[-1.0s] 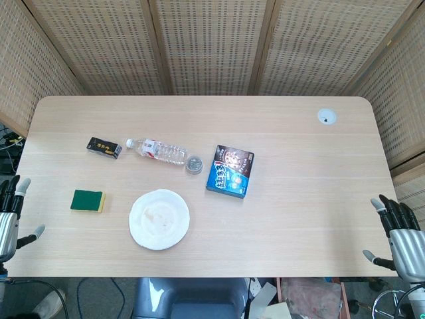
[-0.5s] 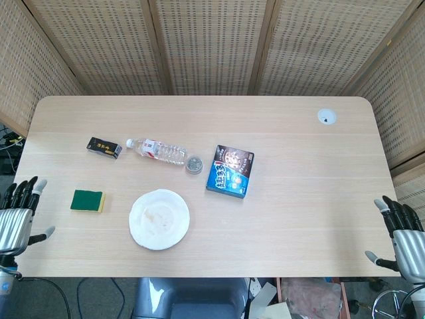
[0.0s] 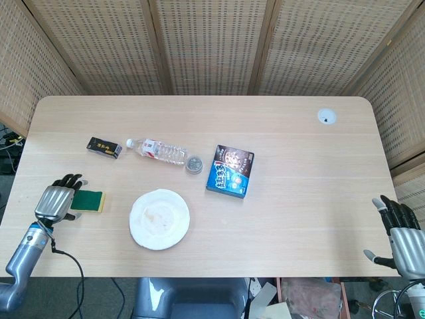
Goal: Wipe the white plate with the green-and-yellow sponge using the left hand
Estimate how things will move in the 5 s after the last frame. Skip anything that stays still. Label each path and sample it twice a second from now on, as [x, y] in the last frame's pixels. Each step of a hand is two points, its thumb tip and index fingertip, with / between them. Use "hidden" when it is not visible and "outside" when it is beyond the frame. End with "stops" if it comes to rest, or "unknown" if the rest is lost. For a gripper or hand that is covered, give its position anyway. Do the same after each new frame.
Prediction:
green-and-yellow sponge: [88, 201] [88, 201] [85, 199] [93, 195] [147, 205] [155, 212] [154, 216] [152, 213] [148, 211] stops
left robot hand: [80, 215]/[87, 182] [97, 215]/[105, 187] [92, 211]/[98, 187] [100, 208]/[105, 185] [150, 219]/[156, 195] [161, 223]/[165, 201] [160, 225]/[164, 205] [157, 223]/[162, 202] [153, 220]/[158, 200] stops

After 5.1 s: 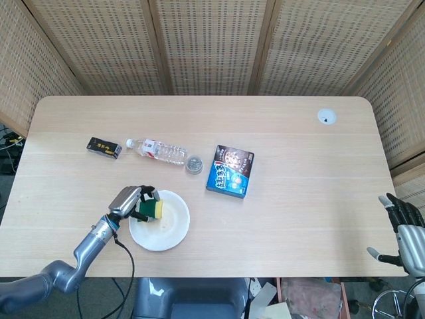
green-and-yellow sponge: [149, 209] [157, 211] [157, 216] [158, 214] [161, 210] [164, 214] [163, 214] [154, 209] [155, 212] [147, 200] [113, 185]
left robot hand: [154, 219]/[159, 199] [162, 222]/[166, 201] [163, 225]/[167, 205] [163, 223]/[167, 203] [166, 220]/[172, 200] [170, 224]/[176, 204] [168, 224]/[175, 204] [160, 219]/[165, 200] [162, 222]/[167, 202] [152, 212]/[158, 192] [118, 199]/[124, 176]

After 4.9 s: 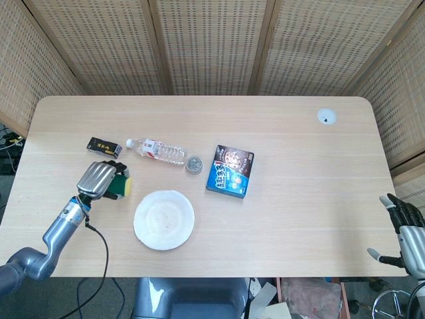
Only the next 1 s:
green-and-yellow sponge: [116, 185] [99, 187] [106, 177]
left robot hand: [122, 197]/[128, 176] [100, 205]/[108, 175] [97, 214]/[96, 169]

